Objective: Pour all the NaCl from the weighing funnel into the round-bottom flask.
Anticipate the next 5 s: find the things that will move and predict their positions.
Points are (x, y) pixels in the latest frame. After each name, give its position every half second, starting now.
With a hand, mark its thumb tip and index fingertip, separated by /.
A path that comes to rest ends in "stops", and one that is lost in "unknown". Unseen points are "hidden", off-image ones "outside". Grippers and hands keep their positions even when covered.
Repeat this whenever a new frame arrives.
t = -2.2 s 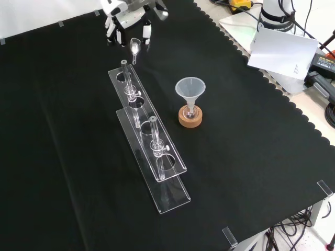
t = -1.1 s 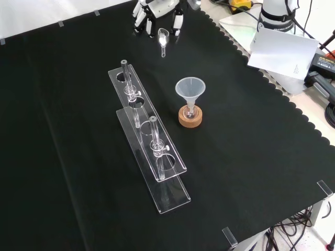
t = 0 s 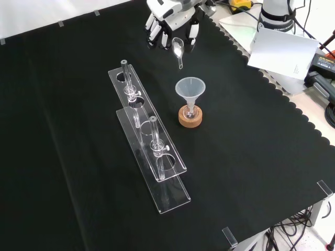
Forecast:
clear glass weighing funnel: (178, 50) (181, 56) (185, 61) (187, 62) (187, 63) (187, 63) (190, 60) (189, 56) (185, 61) (186, 63) (186, 64)
five-fingered robot hand: (190, 49)/(168, 49) (192, 55)/(170, 56) (195, 59)/(174, 61) (197, 61)/(176, 63) (197, 61)/(176, 64) (197, 61)/(176, 64) (200, 58)/(178, 61) (199, 54)/(177, 56) (195, 57)/(174, 61) (196, 60)/(175, 64) (196, 60)/(175, 65)

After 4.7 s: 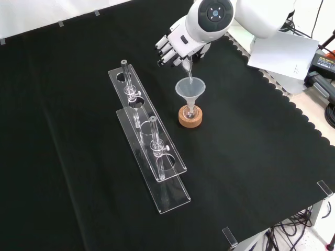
clear glass weighing funnel: (187, 64) (185, 64) (185, 64) (184, 65) (184, 65) (184, 65) (185, 67) (186, 67) (184, 64) (181, 60) (177, 55)
five-fingered robot hand: (197, 61)/(176, 65) (195, 60)/(174, 65) (194, 60)/(174, 65) (193, 60)/(173, 66) (192, 60)/(173, 67) (192, 61)/(173, 69) (193, 62)/(175, 71) (194, 62)/(176, 71) (192, 59)/(174, 68) (190, 55)/(171, 61) (188, 51)/(167, 55)

